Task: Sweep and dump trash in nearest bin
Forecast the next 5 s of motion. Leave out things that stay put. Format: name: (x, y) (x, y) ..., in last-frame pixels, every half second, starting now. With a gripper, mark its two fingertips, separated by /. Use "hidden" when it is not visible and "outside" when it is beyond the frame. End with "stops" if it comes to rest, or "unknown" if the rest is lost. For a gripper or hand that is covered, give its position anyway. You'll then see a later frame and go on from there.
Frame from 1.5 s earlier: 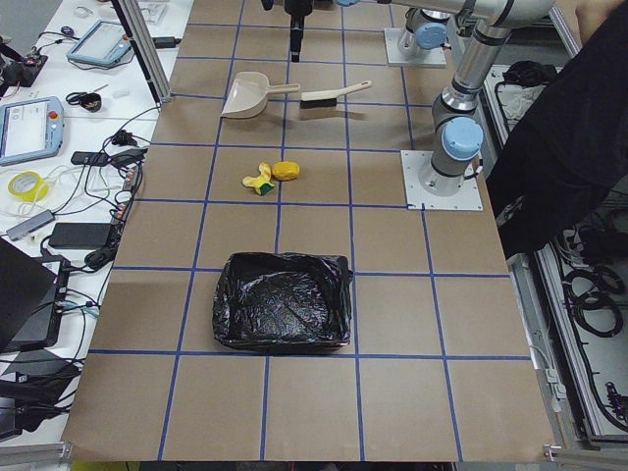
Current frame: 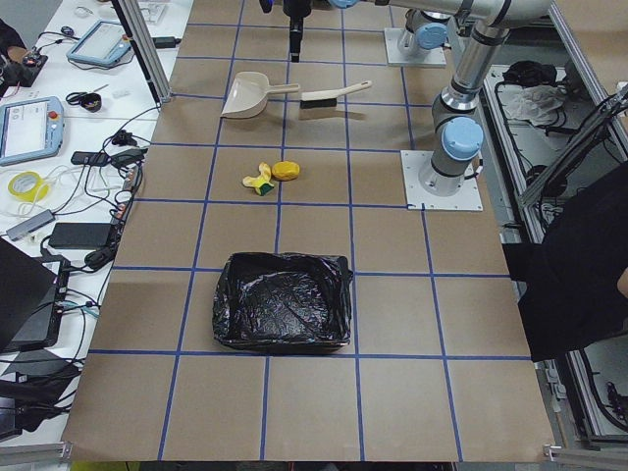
robot's left gripper: (295, 63)/(297, 44) (295, 63)/(296, 44) (294, 63)/(296, 43) (294, 63)/(296, 44) (279, 72)/(279, 52) (254, 91)/(254, 70) (257, 91)/(258, 74) (273, 97)/(276, 81) (279, 100)/(282, 86) (279, 96)/(281, 90) (273, 99)/(275, 93)
robot's right gripper: outside outside (334, 26)/(327, 14) (346, 58)/(338, 45) (353, 82)/(344, 68) (359, 88)/(350, 75) (362, 94)/(353, 80) (362, 97)/(354, 84) (362, 97)/(356, 87) stops

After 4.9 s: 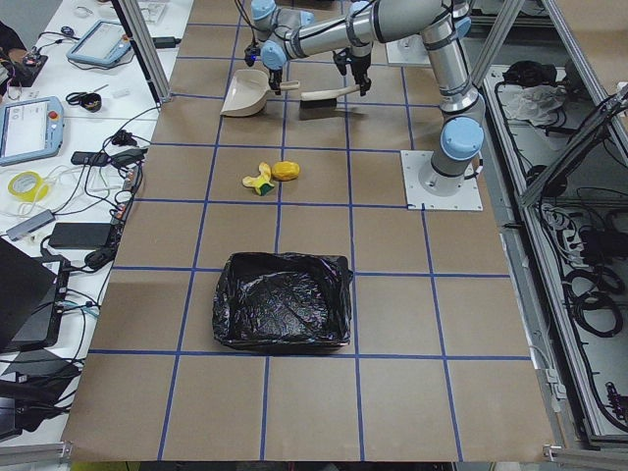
beige dustpan: (250, 92) (238, 107) (226, 121) (226, 140) (237, 162) (256, 198) (262, 211) (262, 214) stops
beige hand brush with black bristles: (328, 96) (326, 96) (324, 95) (320, 93) (316, 88) (313, 87) (306, 92) (297, 98) (288, 107) (282, 125) (286, 138)
robot's left gripper: (277, 96)/(279, 90) (257, 115)/(261, 110) (248, 135)/(254, 129) (243, 155)/(251, 150) (242, 190)/(253, 187) (239, 226)/(250, 226) (246, 236)/(256, 236) (251, 240)/(261, 239) stops
robot's right gripper: (362, 97)/(358, 89) (360, 95)/(358, 91) (358, 94)/(356, 89) (353, 91)/(353, 88) (347, 86)/(347, 83) (346, 86)/(347, 83) (341, 84)/(343, 82) (327, 92)/(330, 91) (315, 111)/(319, 111) (305, 140)/(309, 138) (312, 153)/(316, 151)

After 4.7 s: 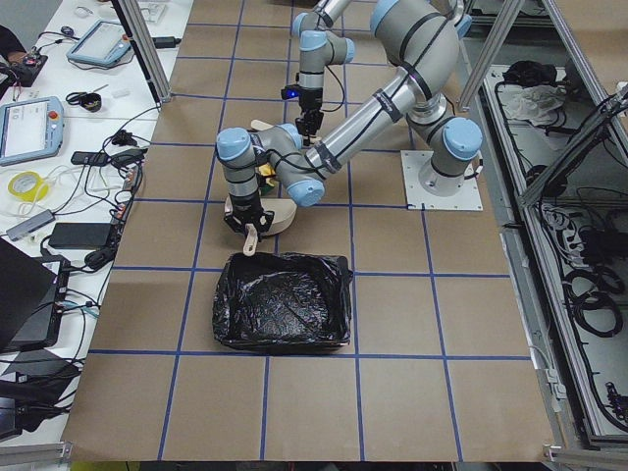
beige hand brush with black bristles: (280, 133) (292, 141) (303, 148) (300, 157) (292, 166) (285, 174) (284, 177) (287, 178) (285, 177) (272, 168) (259, 159)
orange-yellow oval toy food: hidden hidden hidden hidden hidden (275, 188) (275, 194) (275, 202) (275, 208) stops
robot's right gripper: (306, 148)/(311, 146) (317, 156)/(322, 154) (330, 162)/(335, 160) (333, 168)/(337, 165) (315, 180)/(318, 177) (302, 189)/(305, 185) (298, 195)/(301, 192) (308, 209)/(311, 205) (318, 189)/(321, 185) (300, 173)/(303, 169) (281, 165)/(285, 161)

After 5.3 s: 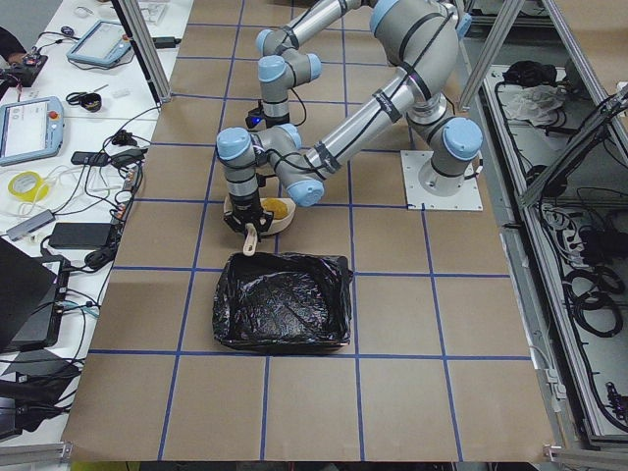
beige dustpan: (261, 218) (261, 218) (261, 218) (261, 218) (260, 216) (259, 211) (259, 214) (272, 252) (282, 286) (291, 317) (285, 327)
beige hand brush with black bristles: (251, 154) (247, 158) (253, 167) (265, 179) (267, 173) (255, 138) (248, 107) (270, 93) (287, 87) (301, 87) (313, 89)
orange-yellow oval toy food: (275, 208) (275, 208) (275, 208) (275, 208) (275, 206) (274, 200) (277, 202) (293, 239) (305, 269) (312, 292) (312, 293)
pale yellow curved slice: hidden hidden hidden hidden hidden hidden (240, 210) (252, 248) (263, 281) (274, 309) (286, 313)
yellow-green sponge piece: hidden hidden hidden hidden (252, 220) hidden hidden hidden hidden (284, 327) (283, 324)
robot's left gripper: (249, 241)/(260, 240) (249, 241)/(260, 240) (250, 240)/(261, 240) (250, 240)/(261, 240) (250, 240)/(261, 240) (248, 236)/(258, 236) (259, 243)/(271, 241) (271, 285)/(284, 284) (276, 335)/(292, 334) (278, 363)/(294, 363) (261, 361)/(278, 363)
robot's right gripper: (280, 167)/(283, 163) (277, 172)/(280, 168) (281, 184)/(283, 180) (299, 198)/(300, 194) (298, 185)/(300, 181) (281, 147)/(283, 143) (286, 106)/(288, 103) (306, 90)/(307, 88) (327, 87)/(328, 85) (341, 89)/(342, 87) (353, 89)/(354, 87)

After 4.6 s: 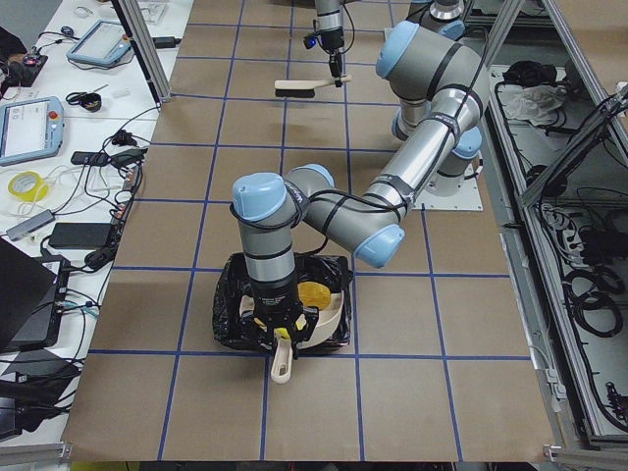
beige dustpan: (292, 322) (284, 328) (266, 318) (231, 276) (200, 235) (194, 209) (189, 183) (185, 156) (204, 125) (220, 104) (232, 95)
beige hand brush with black bristles: (303, 87) (315, 89) (323, 90) (322, 90) (322, 89) (323, 90) (323, 91) (324, 92) stops
pale yellow curved slice: (276, 313) (288, 312) (296, 312) stops
robot's left gripper: (277, 366)/(293, 366) (259, 358)/(275, 359) (249, 344)/(265, 346) (211, 322)/(227, 326) (179, 247)/(195, 252) (185, 210)/(199, 211) (206, 194)/(216, 190) (222, 164)/(228, 158) (239, 128)/(241, 121) (252, 107)/(253, 100) (264, 96)/(266, 90)
robot's right gripper: (343, 89)/(344, 87) (354, 89)/(355, 87) (356, 90)/(357, 88) (354, 89)/(355, 87) (354, 89)/(355, 88) (355, 90)/(356, 88) (355, 91)/(356, 89) (356, 91)/(356, 89) (356, 92)/(356, 90) (355, 92)/(356, 89) (351, 90)/(352, 85)

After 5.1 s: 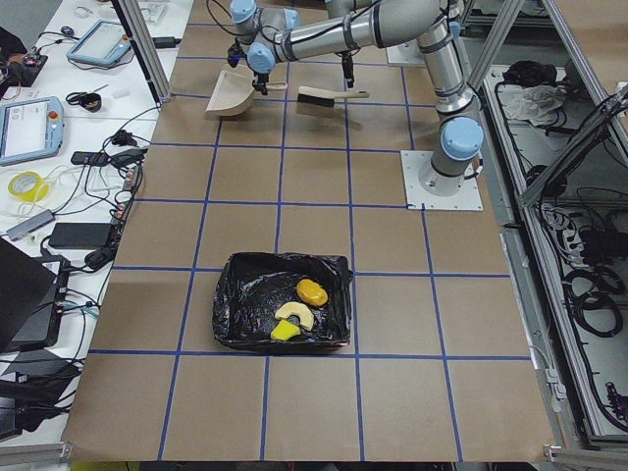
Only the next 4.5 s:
beige dustpan: (235, 93) (243, 91) (246, 91) (249, 92) stops
robot's left gripper: (267, 95)/(269, 89) (272, 92)/(274, 86) (275, 93)/(275, 87) (277, 93)/(278, 87) (279, 93)/(280, 86) (276, 87)/(275, 70) (289, 71)/(288, 54) (322, 52)/(322, 33) (318, 58)/(318, 38) (302, 65)/(305, 44)
robot's right gripper: (349, 89)/(351, 84) (342, 78)/(342, 69) (335, 56)/(332, 44) (321, 21)/(318, 9) outside outside stops

